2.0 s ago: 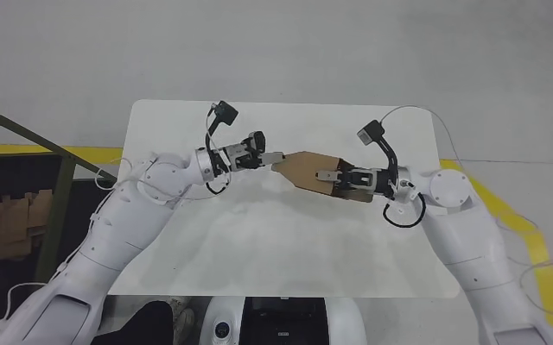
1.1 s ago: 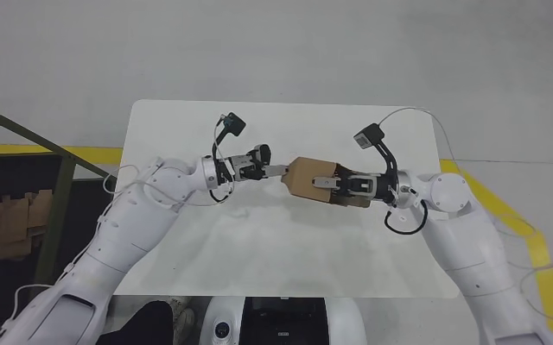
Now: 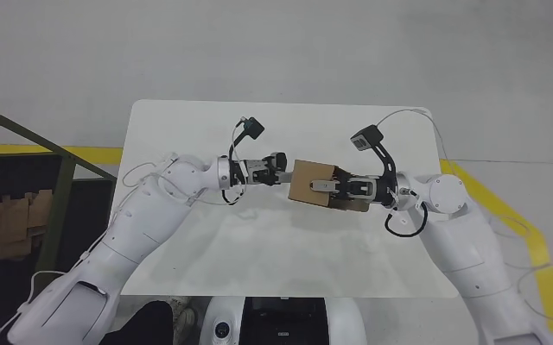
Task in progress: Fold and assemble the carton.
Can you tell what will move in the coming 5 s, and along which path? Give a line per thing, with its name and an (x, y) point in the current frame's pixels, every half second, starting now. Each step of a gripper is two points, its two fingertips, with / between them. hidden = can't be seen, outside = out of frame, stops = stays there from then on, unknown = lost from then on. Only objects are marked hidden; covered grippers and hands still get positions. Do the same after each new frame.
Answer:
brown cardboard carton: (322, 185) (322, 185) (322, 185) (323, 186) (322, 186) (323, 185) (325, 182) (318, 185) (308, 191) (303, 195) (303, 195)
robot's left gripper: (286, 162)/(300, 179) (290, 164)/(304, 183) (290, 163)/(303, 182) (285, 164)/(295, 180) (292, 169)/(302, 186) (286, 162)/(296, 178) (271, 154)/(277, 181) (263, 149)/(272, 188) (256, 146)/(268, 190) (253, 147)/(265, 193) (257, 151)/(268, 198)
robot's right gripper: (310, 185)/(310, 185) (310, 184)/(310, 184) (311, 184)/(311, 184) (316, 188)/(315, 188) (315, 187)/(315, 187) (316, 186)/(316, 186) (314, 176)/(313, 176) (304, 181)/(304, 181) (292, 187)/(292, 188) (292, 182)/(300, 195) (313, 178)/(313, 190)

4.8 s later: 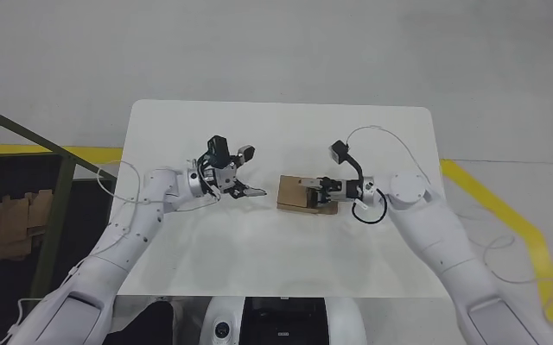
robot's left gripper: (254, 149)/(265, 195) (266, 149)/(273, 198) (268, 148)/(273, 198) (266, 162)/(268, 211) (275, 167)/(273, 216) (281, 168)/(278, 215) (285, 168)/(282, 215) (286, 171)/(283, 214) (287, 175)/(284, 211) (288, 176)/(284, 214) (288, 175)/(284, 217)
robot's right gripper: (301, 181)/(307, 196) (326, 184)/(324, 191) (329, 189)/(325, 192) (323, 196)/(324, 197) (319, 204)/(319, 204) (313, 217)/(313, 217) (315, 220)/(315, 220) (316, 217)/(316, 217) (316, 214)/(316, 214) (313, 209)/(313, 209) (302, 205)/(302, 205)

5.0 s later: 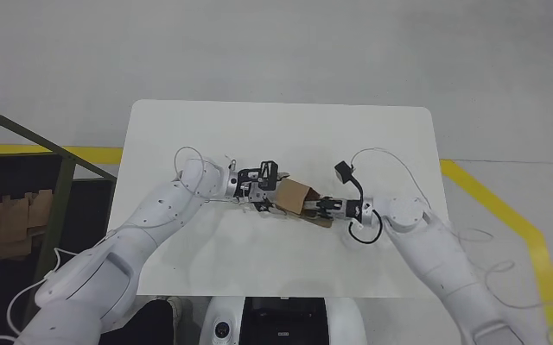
robot's right gripper: (302, 205)/(302, 205) (297, 200)/(297, 200) (309, 199)/(309, 199) (323, 184)/(323, 184) (304, 193)/(304, 193) (295, 193)/(295, 193) (307, 185)/(307, 185) (327, 194)/(327, 195) (311, 195)/(311, 195) (299, 194)/(299, 194) (299, 192)/(299, 192)

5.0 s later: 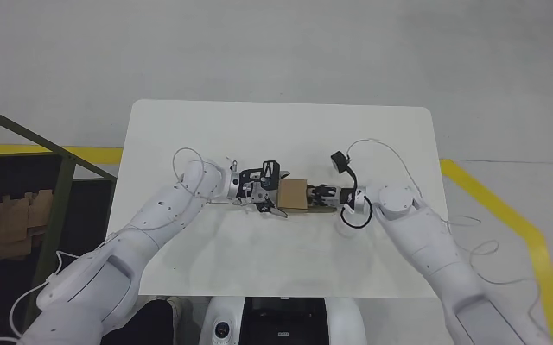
robot's right gripper: (299, 192)/(299, 192) (327, 185)/(327, 186) (334, 198)/(340, 200) (329, 196)/(336, 198) (320, 196)/(326, 199) (314, 198)/(319, 201) (314, 195)/(315, 195) (309, 194)/(315, 196) (305, 194)/(313, 196) (307, 191)/(316, 197) (313, 189)/(324, 198)

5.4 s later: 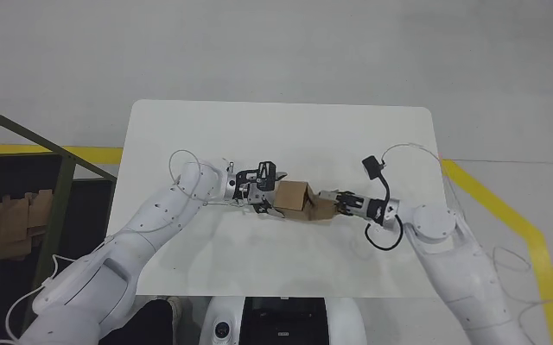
robot's right gripper: (319, 193)/(326, 200) (310, 188)/(316, 196) (310, 188)/(314, 197) (310, 191)/(312, 197) (311, 195)/(313, 199) (308, 196)/(311, 201) (307, 195)/(310, 200) (307, 195)/(310, 199) (304, 193)/(307, 196) (301, 193)/(307, 198) (307, 195)/(312, 199)

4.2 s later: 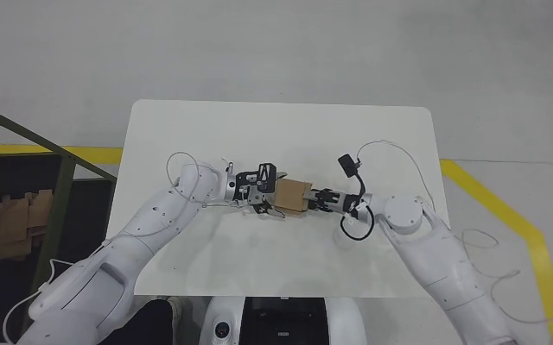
robot's left gripper: (286, 174)/(283, 219) (285, 174)/(283, 219) (286, 174)/(283, 219) (287, 175)/(284, 218) (287, 175)/(284, 219) (287, 175)/(284, 219) (287, 175)/(284, 218) (286, 175)/(284, 218) (286, 174)/(284, 219) (278, 169)/(275, 218) (251, 136)/(261, 185)
robot's right gripper: (301, 193)/(305, 197) (304, 194)/(309, 199) (309, 196)/(312, 199) (301, 198)/(305, 200) (308, 191)/(313, 195) (303, 188)/(308, 192) (301, 188)/(308, 193) (299, 198)/(306, 203) (302, 192)/(312, 200) (324, 175)/(334, 184) (345, 143)/(356, 146)

